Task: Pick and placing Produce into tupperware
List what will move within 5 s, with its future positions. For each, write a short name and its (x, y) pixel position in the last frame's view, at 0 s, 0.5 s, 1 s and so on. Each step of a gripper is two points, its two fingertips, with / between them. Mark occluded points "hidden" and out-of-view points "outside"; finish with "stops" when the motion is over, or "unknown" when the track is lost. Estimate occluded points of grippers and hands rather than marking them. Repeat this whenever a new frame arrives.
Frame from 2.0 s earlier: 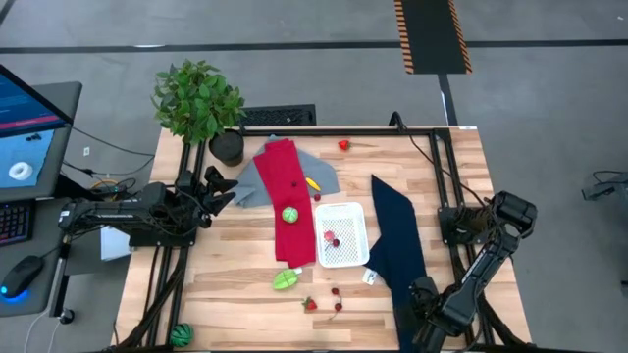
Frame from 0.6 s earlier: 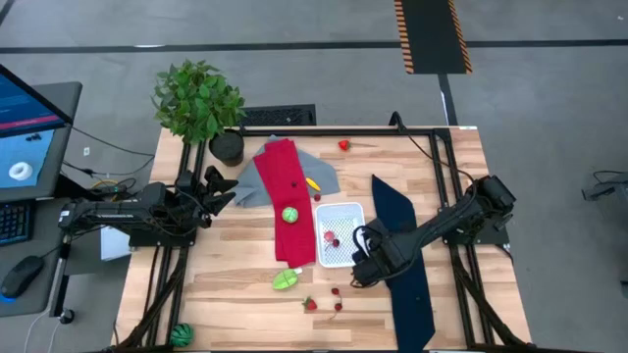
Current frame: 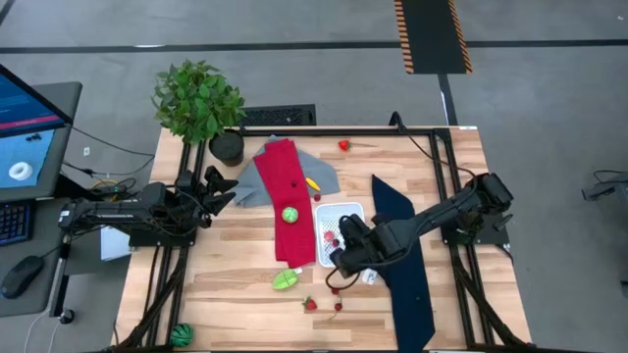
robot's left gripper: (238, 182)/(236, 193) (238, 182)/(236, 193) (239, 182)/(236, 193) (248, 194)/(246, 206) (267, 205)/(267, 216) (282, 209)/(282, 220) stops
robot's right gripper: (349, 239)/(351, 236) (349, 242)/(352, 240) (345, 246)/(355, 238) (344, 259)/(352, 248) (386, 280)/(395, 273) (416, 305)/(423, 301) stops

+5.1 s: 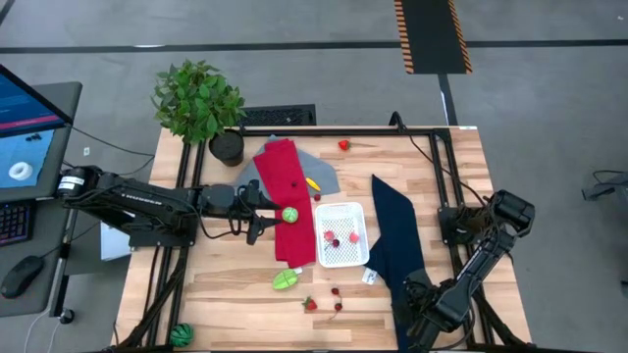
robot's right gripper: (413, 301)/(422, 298) (413, 301)/(422, 298) (413, 302)/(421, 299) (413, 302)/(420, 299) (416, 302)/(420, 301) (418, 299)/(421, 297) (393, 270)/(396, 268) (361, 246)/(363, 244) (343, 241)/(346, 238) (341, 252)/(349, 244) (338, 293)/(343, 285)

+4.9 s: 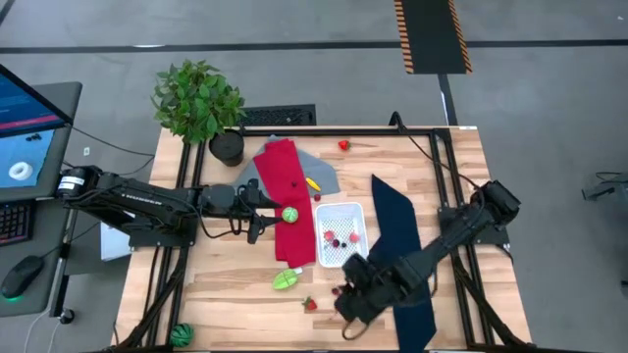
robot's right gripper: (339, 287)/(345, 279) (342, 314)/(346, 307) (341, 318)/(344, 312) (334, 313)/(341, 302) (336, 313)/(344, 301) (336, 313)/(344, 302) (336, 311)/(341, 303) (331, 314)/(334, 311) (322, 316)/(324, 313) (335, 275)/(337, 271) (342, 245)/(345, 242)

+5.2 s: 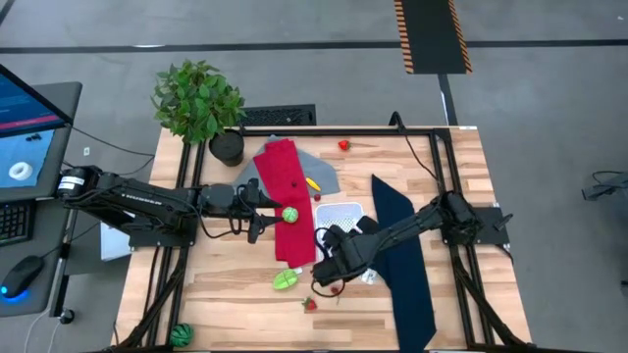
white plastic basket: (341, 234) (341, 235) (343, 262) (343, 261) (343, 260) (341, 252) (338, 240) stops
pink strawberry: hidden (329, 237) (331, 260) (330, 259) (330, 258) (327, 252) (324, 241) stops
pink strawberry: hidden (354, 238) (356, 261) (356, 260) (355, 259) (353, 251) (349, 239) stops
blueberry: hidden hidden hidden hidden hidden (344, 262) (341, 250) stops
dark red cherry: hidden hidden (339, 268) (338, 266) (338, 265) (336, 259) (333, 246) stops
dark red cherry: hidden hidden hidden hidden hidden (357, 260) (353, 247) stops
robot's right gripper: (346, 243)/(351, 237) (353, 264)/(364, 252) (351, 282)/(360, 274) (369, 304)/(369, 304) (350, 311)/(350, 310) (345, 289)/(346, 289) (343, 286)/(344, 285) (345, 318)/(349, 313) (338, 315)/(347, 303) (339, 311)/(345, 301) (340, 305)/(346, 297)

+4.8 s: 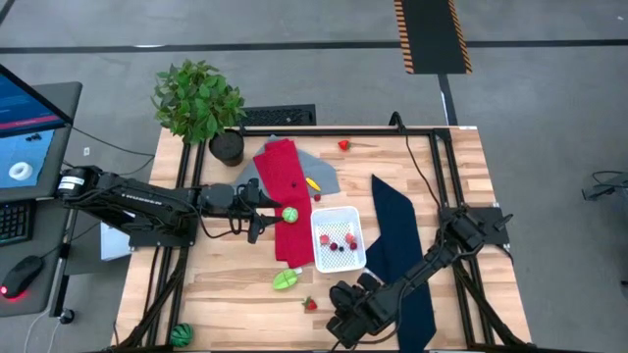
dark red cherry: hidden hidden (327, 312) hidden hidden hidden hidden (330, 246) stops
robot's right gripper: (338, 307)/(344, 298) (344, 302)/(345, 302) (334, 314)/(334, 314) (346, 269)/(346, 269) (347, 243)/(348, 242) (344, 251)/(351, 242) (326, 308)/(330, 297) (305, 316)/(308, 304) (301, 314)/(305, 295) (302, 305)/(306, 287) (301, 303)/(305, 287)

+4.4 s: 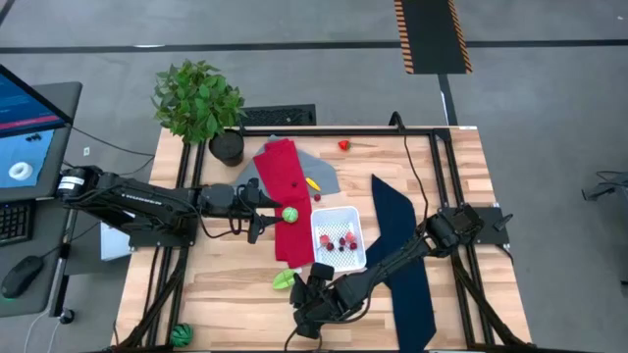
robot's right gripper: (299, 306)/(303, 288) (301, 304)/(305, 287) (302, 299)/(302, 298) (300, 302)/(300, 302) (300, 310)/(300, 308) (303, 337)/(306, 324) (300, 333)/(305, 320) (299, 332)/(304, 320) (299, 333)/(305, 322) stops

